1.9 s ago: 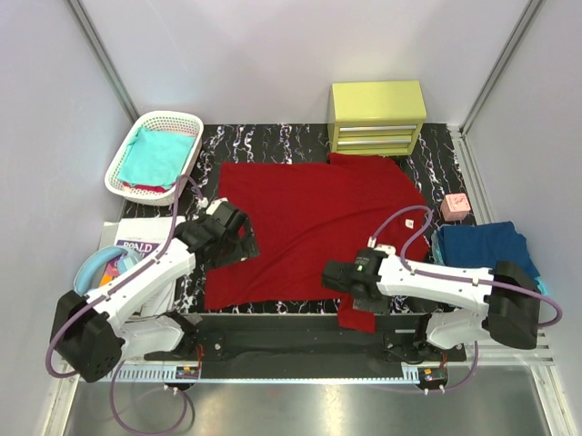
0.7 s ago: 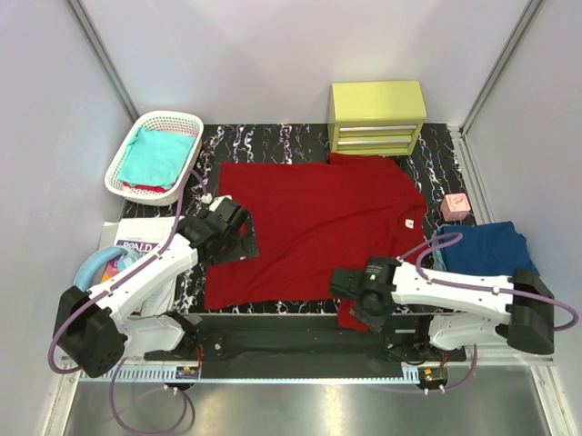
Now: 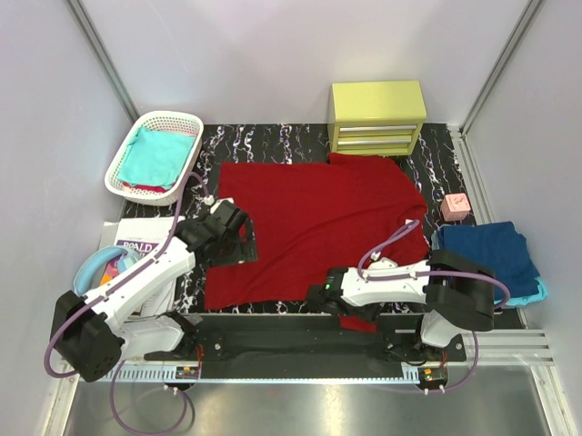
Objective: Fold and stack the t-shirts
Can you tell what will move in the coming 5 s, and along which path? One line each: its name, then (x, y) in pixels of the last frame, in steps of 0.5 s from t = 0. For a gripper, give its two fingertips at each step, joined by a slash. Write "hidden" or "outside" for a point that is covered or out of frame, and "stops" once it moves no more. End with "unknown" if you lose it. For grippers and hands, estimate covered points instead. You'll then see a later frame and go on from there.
left gripper: (255, 260)/(215, 266) (259, 266)/(218, 270) (261, 268)/(220, 270) (262, 268)/(221, 270) (261, 267)/(220, 269) (250, 270)/(213, 278) (227, 277)/(203, 287) (227, 283)/(201, 297) (227, 289)/(201, 301) (225, 295)/(208, 303) (225, 281)/(211, 289)
right gripper: (345, 314)/(372, 321) (346, 315)/(374, 322) (349, 317)/(377, 328) (348, 317)/(374, 330) (348, 319)/(372, 331) (347, 321)/(367, 331) (348, 321)/(367, 330) (348, 320)/(368, 329) (348, 320)/(368, 328) (350, 320)/(367, 328) (345, 316)/(358, 322)

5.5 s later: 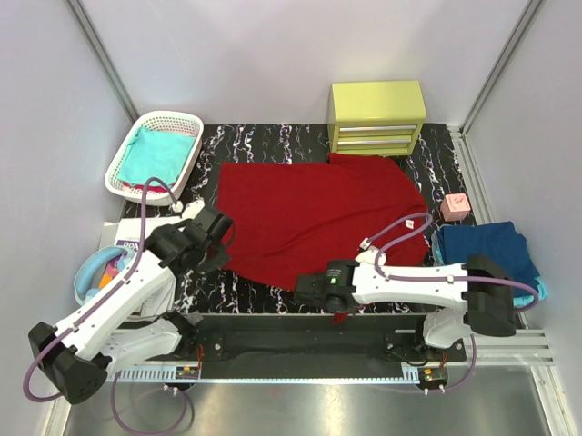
red t-shirt: (318, 225) (317, 221) (314, 210) (311, 200) (311, 199) (312, 200) (313, 202) (315, 204) (316, 204) (318, 208) (319, 212)
left gripper: (225, 262)/(211, 270) (221, 252)/(210, 259) (215, 238)/(206, 244) (211, 226)/(201, 232) (206, 227)/(197, 233) (204, 223)/(196, 228) (212, 212)/(202, 216) (219, 201)/(209, 204) (218, 208)/(209, 213) (217, 232)/(208, 238) (212, 250)/(203, 256)
right gripper: (337, 312)/(346, 313) (340, 282)/(349, 285) (363, 253)/(372, 256) (402, 243)/(411, 247) (420, 253)/(428, 257) (420, 248)/(428, 252) (406, 225)/(414, 229) (394, 204)/(401, 208) (412, 223)/(419, 227) (423, 242)/(432, 246) (424, 247)/(432, 254)

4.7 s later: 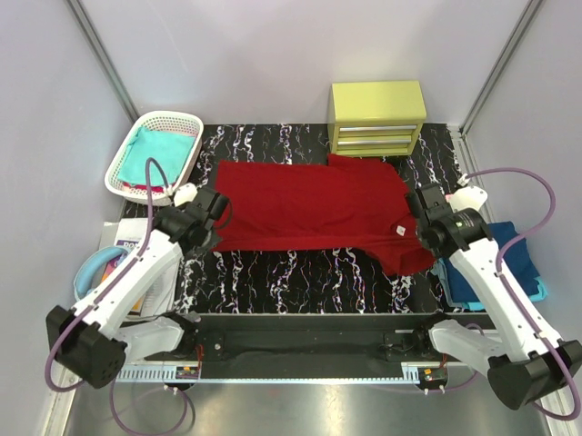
left gripper: (217, 243)/(208, 250) (209, 253)/(200, 259) (208, 251)/(198, 257) (216, 236)/(203, 242) (226, 225)/(209, 229) (235, 214)/(216, 217) (244, 226)/(220, 230) (252, 241)/(223, 247) (251, 249)/(221, 251) (249, 250)/(221, 251) (249, 244)/(221, 246)
right gripper: (425, 246)/(433, 252) (421, 246)/(429, 254) (413, 243)/(423, 252) (403, 236)/(419, 246) (399, 229)/(417, 240) (394, 222)/(415, 233) (385, 231)/(407, 242) (374, 241)/(399, 253) (377, 244)/(403, 257) stops

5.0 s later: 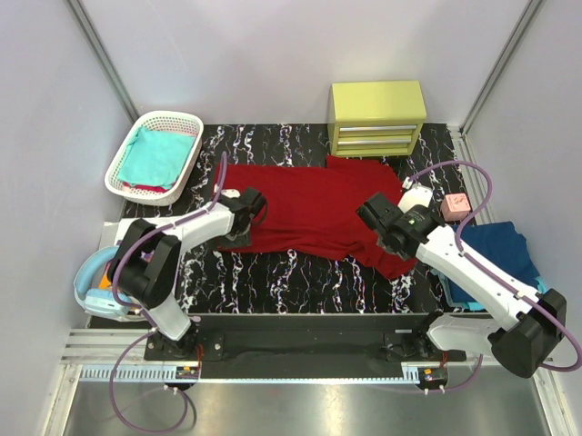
red t-shirt: (316, 212) (316, 212) (316, 212) (316, 212) (316, 212) (316, 215) (312, 225) (308, 231) stops
left gripper: (249, 244)/(221, 246) (248, 249)/(223, 251) (248, 251)/(222, 254) (245, 246)/(219, 252) (238, 243)/(215, 250) (236, 249)/(216, 255) (238, 268)/(216, 274) (251, 278)/(216, 280) (265, 236)/(216, 246) (264, 241)/(216, 250) (263, 245)/(217, 254)
right gripper: (379, 245)/(406, 259) (378, 244)/(404, 258) (377, 244)/(403, 257) (374, 243)/(400, 256) (374, 243)/(401, 257) (373, 243)/(398, 256) (370, 242)/(394, 253) (370, 238)/(395, 250) (374, 206)/(405, 214) (364, 222)/(395, 229) (369, 241)/(402, 248)

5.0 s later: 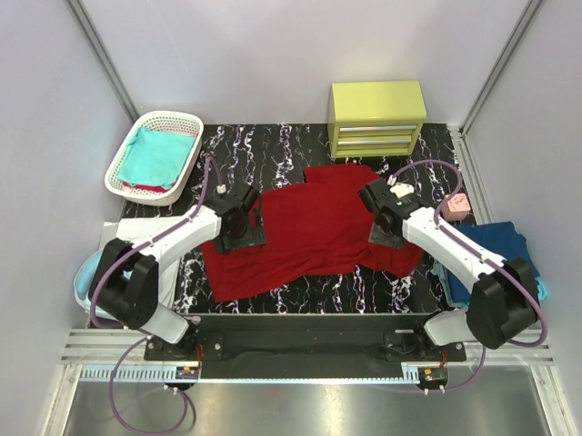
left gripper: (264, 243)/(217, 252) (256, 263)/(214, 272) (256, 269)/(215, 275) (259, 258)/(218, 265) (260, 258)/(218, 263) (260, 257)/(218, 261) (258, 257)/(219, 259) (251, 252)/(217, 255) (246, 242)/(210, 248) (252, 254)/(214, 260) (254, 259)/(216, 264)

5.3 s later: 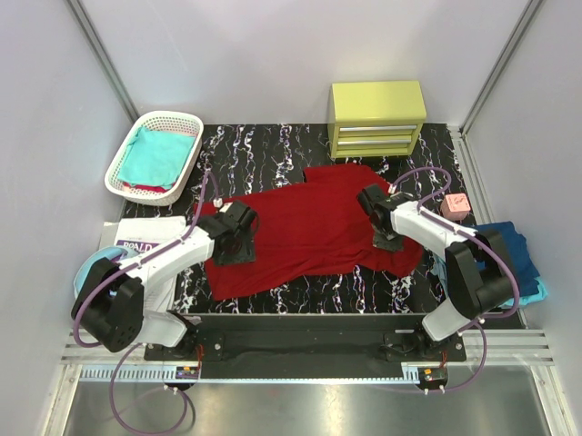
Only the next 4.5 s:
left gripper: (254, 260)/(216, 264) (256, 266)/(219, 269) (257, 271)/(220, 273) (260, 272)/(222, 274) (261, 273)/(224, 275) (263, 274)/(226, 275) (264, 274)/(226, 275) (264, 275)/(227, 275) stops
right gripper: (374, 245)/(401, 251) (375, 231)/(404, 238) (373, 219)/(404, 226) (377, 234)/(406, 241) (375, 237)/(403, 243) (372, 239)/(399, 245) (370, 240)/(401, 249) (374, 243)/(400, 252) (377, 233)/(402, 240) (372, 197)/(394, 203)

